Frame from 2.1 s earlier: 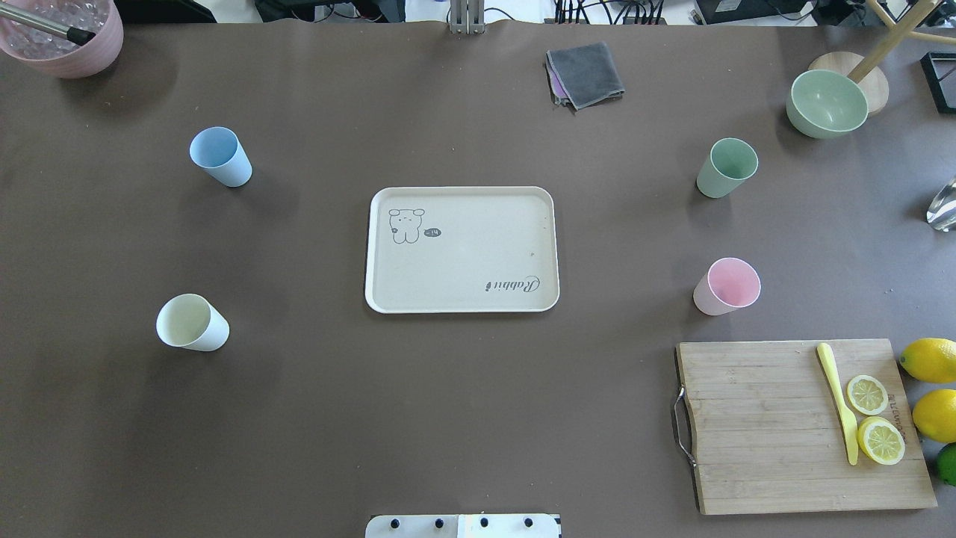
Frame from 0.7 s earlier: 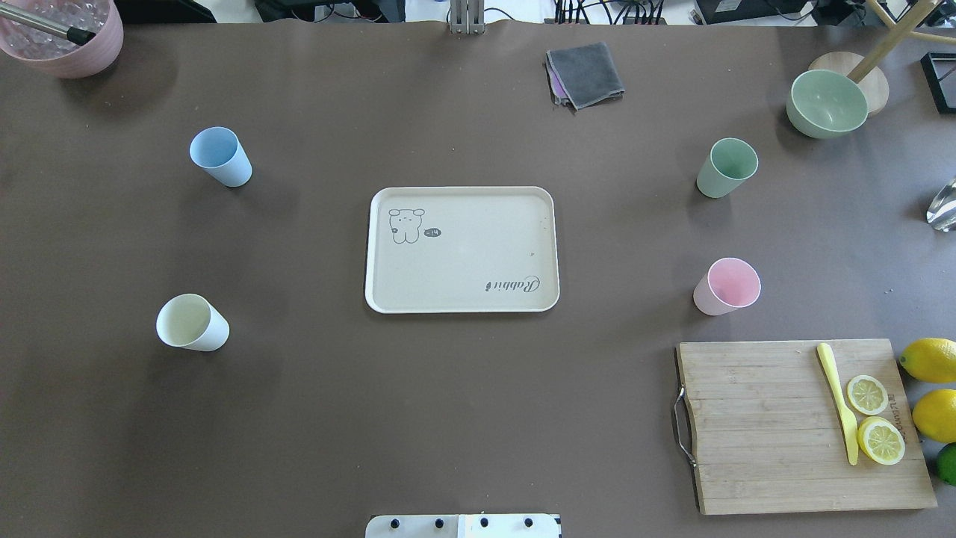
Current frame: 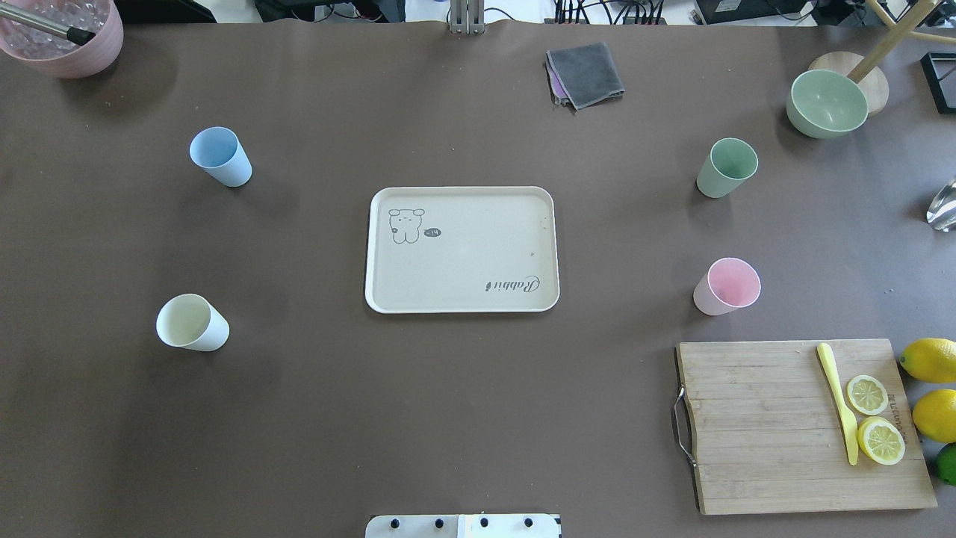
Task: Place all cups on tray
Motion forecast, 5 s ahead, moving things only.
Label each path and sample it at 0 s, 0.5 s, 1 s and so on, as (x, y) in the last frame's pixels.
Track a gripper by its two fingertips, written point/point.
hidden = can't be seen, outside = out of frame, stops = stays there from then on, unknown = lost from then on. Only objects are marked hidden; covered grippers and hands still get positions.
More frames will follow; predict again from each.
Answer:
pink cup: (727, 285) (727, 285) (727, 285) (727, 285) (727, 285) (727, 285) (727, 285) (727, 285) (727, 285) (712, 275) (658, 249)
robot's left gripper: outside outside outside outside outside/(17, 216) (20, 224)/(74, 220) (26, 224)/(80, 220) (27, 224)/(80, 220) (39, 229)/(92, 223) (77, 255)/(129, 248) (127, 303)/(175, 303)
robot's right gripper: outside outside outside (947, 172)/outside (849, 199)/(897, 196) (781, 247)/(828, 238) (734, 263)/(779, 253) (726, 272)/(767, 263) (733, 278)/(750, 275) (735, 276)/(736, 276) (683, 243)/(685, 243)

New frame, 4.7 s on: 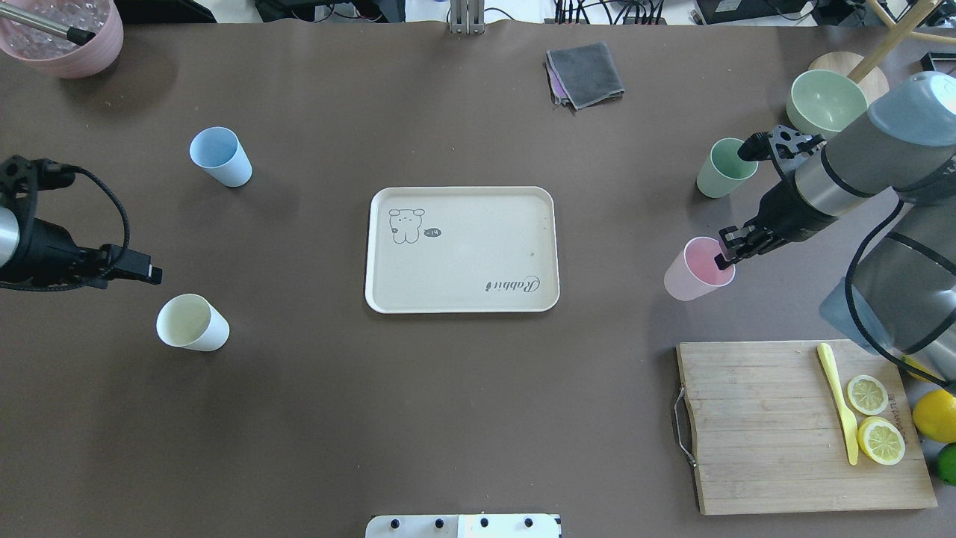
pink cup: (699, 267) (625, 234) (586, 231) (560, 235) (544, 241) (534, 246) stops
cream cup: (193, 323) (193, 323) (207, 318) (264, 291) (353, 261) (394, 259) stops
robot's left gripper: (104, 278)/(156, 274) (139, 315)/(182, 317) (168, 321)/(178, 321) (232, 289)/(233, 289) (337, 255)/(338, 255) (373, 256)/(374, 256) (360, 250)/(390, 249) (270, 187)/(328, 191) (169, 143)/(228, 152) (154, 136)/(214, 145) (149, 131)/(209, 141)
robot's right gripper: (719, 265)/(720, 265) (650, 231)/(652, 231) (599, 229)/(600, 229) (579, 232)/(581, 232) (565, 241)/(566, 241) (555, 242)/(557, 242) (541, 229)/(576, 229) (612, 158)/(665, 162) (716, 120)/(767, 123) (735, 140)/(785, 143) (727, 166)/(768, 168)

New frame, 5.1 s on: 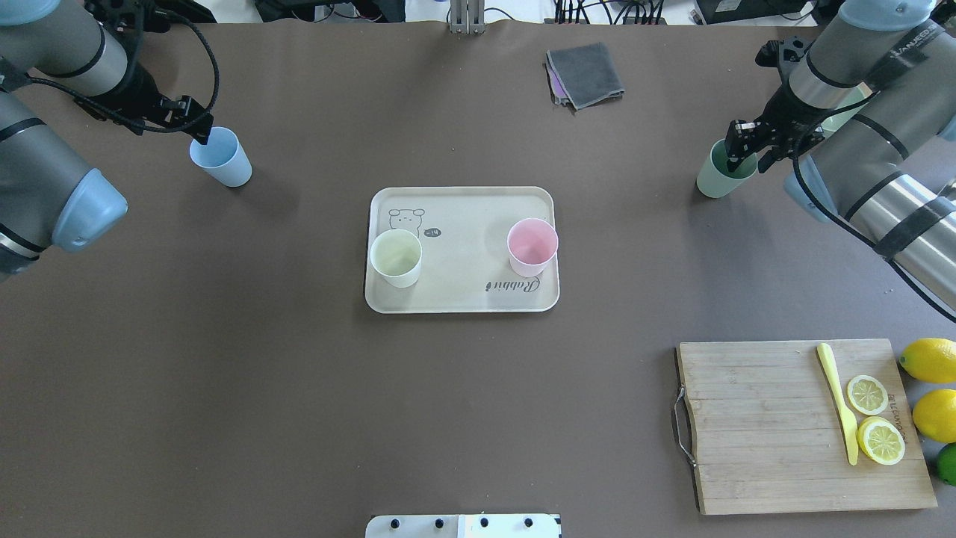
green cup: (727, 167) (682, 155) (636, 143) (594, 138) (568, 163) (541, 187) (536, 195) stops
blue cup: (221, 157) (221, 157) (221, 157) (226, 155) (250, 147) (273, 139) (357, 163) (385, 191) (399, 205) stops
robot's left gripper: (143, 129)/(203, 138) (126, 125)/(184, 134) (140, 133)/(192, 139) (157, 139)/(201, 142) (193, 153)/(213, 154) (252, 140)/(253, 140) (341, 165)/(343, 165) (377, 196)/(378, 196) (356, 185)/(386, 184) (232, 139)/(283, 140) (32, 111)/(83, 127)
robot's right gripper: (729, 168)/(759, 169) (730, 156)/(731, 156) (676, 128)/(678, 128) (608, 143)/(609, 144) (577, 167)/(578, 168) (561, 190)/(562, 190) (555, 198)/(557, 198) (539, 184)/(572, 189) (556, 143)/(608, 156) (648, 118)/(699, 128) (828, 116)/(877, 111)

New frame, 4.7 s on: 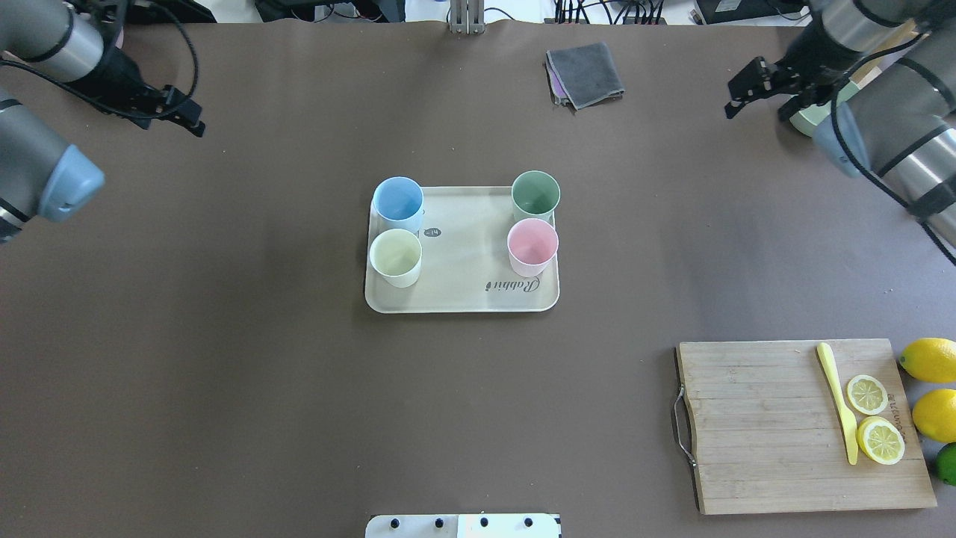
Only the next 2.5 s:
robot's left gripper: (147, 123)/(197, 131) outside/(10, 128) outside outside outside outside
robot's right gripper: (730, 115)/(779, 118) (893, 122)/(942, 112) outside outside outside outside

